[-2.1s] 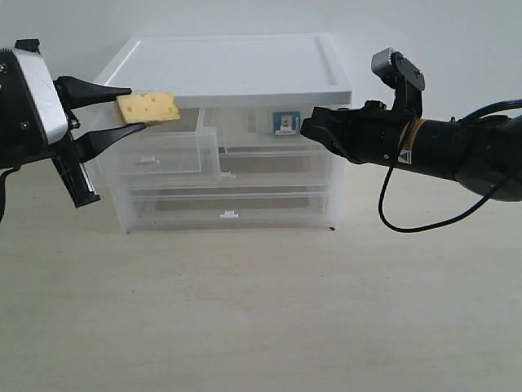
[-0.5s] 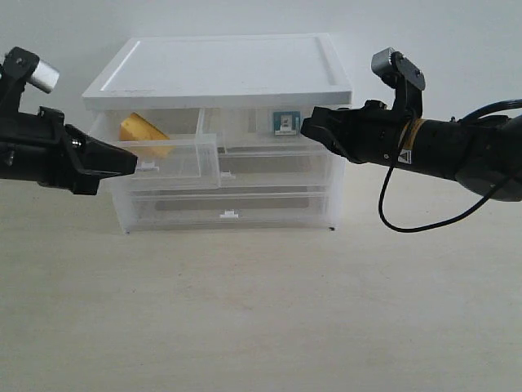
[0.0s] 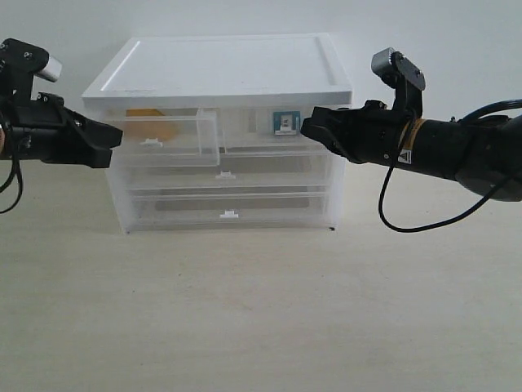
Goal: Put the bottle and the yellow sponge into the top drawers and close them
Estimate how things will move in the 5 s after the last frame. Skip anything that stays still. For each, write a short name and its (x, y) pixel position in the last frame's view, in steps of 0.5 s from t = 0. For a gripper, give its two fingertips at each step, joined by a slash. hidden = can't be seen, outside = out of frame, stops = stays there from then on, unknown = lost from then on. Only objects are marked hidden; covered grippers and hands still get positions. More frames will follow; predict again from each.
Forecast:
small clear plastic drawer: (160, 137) (165, 129) (165, 129) (165, 129) (165, 129) (168, 129) stops
robot's left gripper: (119, 135)/(121, 136) (127, 120)/(129, 121) (129, 118)/(131, 119) (155, 159)/(157, 160) (161, 146)/(163, 147) (178, 136)/(179, 137) (178, 133)/(180, 134) (143, 68)/(145, 69) outside outside outside
robot's right gripper: (303, 127)/(303, 127) (303, 127)/(303, 127) (303, 127)/(303, 127) (303, 127)/(303, 127) (303, 127)/(303, 127) (303, 127)/(303, 127) (301, 143)/(301, 143) (329, 77)/(329, 77) outside outside outside

